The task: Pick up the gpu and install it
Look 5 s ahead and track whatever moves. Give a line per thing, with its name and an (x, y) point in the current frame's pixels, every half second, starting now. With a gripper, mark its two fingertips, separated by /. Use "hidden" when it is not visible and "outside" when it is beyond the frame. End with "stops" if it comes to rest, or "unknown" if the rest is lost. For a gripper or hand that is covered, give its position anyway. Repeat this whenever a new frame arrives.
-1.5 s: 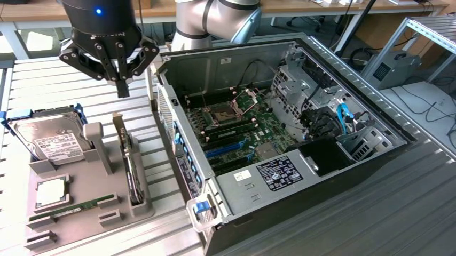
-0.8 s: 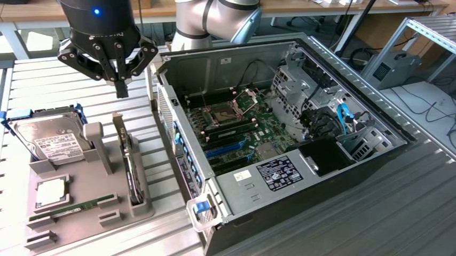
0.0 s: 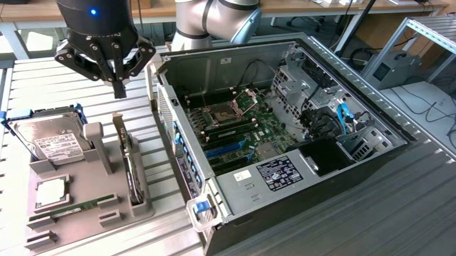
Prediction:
gripper: (122, 95)/(122, 95) (121, 95)/(121, 95) (119, 96)/(119, 96) (118, 96)/(118, 96) (116, 96)/(116, 96) (114, 97)/(114, 97) (113, 97)/(112, 97) (111, 97)/(111, 97) (110, 98)/(110, 98) stops

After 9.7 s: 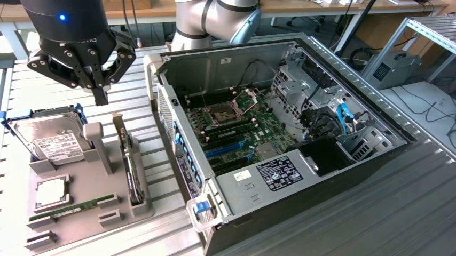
gripper: (104, 102)/(104, 102) (105, 108)/(105, 108) (105, 108)/(105, 108) (106, 109)/(105, 109) (106, 112)/(106, 112) (106, 112)/(106, 112) stops

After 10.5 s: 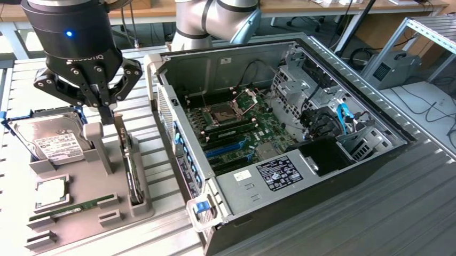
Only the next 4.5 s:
gripper: (110, 121)/(110, 121) (111, 123)/(110, 123) (111, 123)/(111, 123) (111, 124)/(111, 124) (111, 124)/(111, 124) (111, 125)/(111, 125) (112, 126)/(112, 126) (114, 127)/(113, 128) (115, 129)/(115, 129) (116, 131)/(116, 131)

